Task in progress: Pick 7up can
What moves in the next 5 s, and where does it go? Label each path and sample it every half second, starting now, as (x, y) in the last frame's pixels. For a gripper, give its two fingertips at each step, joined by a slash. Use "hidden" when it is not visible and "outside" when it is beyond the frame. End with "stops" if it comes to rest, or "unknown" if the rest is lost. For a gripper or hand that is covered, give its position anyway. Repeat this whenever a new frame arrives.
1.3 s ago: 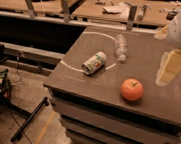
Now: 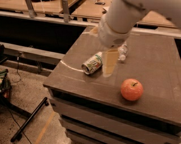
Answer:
7up can: (94, 63) (94, 63) (94, 63) (94, 63) (94, 63) (94, 63) (94, 63) (94, 63) (92, 63) (90, 62) (89, 58)
robot gripper: (106, 76)/(90, 33) (103, 76)/(84, 38) (99, 77)/(77, 43) (97, 77)/(73, 46) (98, 76)/(75, 46) (99, 75)/(76, 46) (102, 75)/(79, 47) (97, 73)/(82, 54) (93, 72)/(82, 58) (91, 71)/(81, 58) (91, 68)/(80, 54)

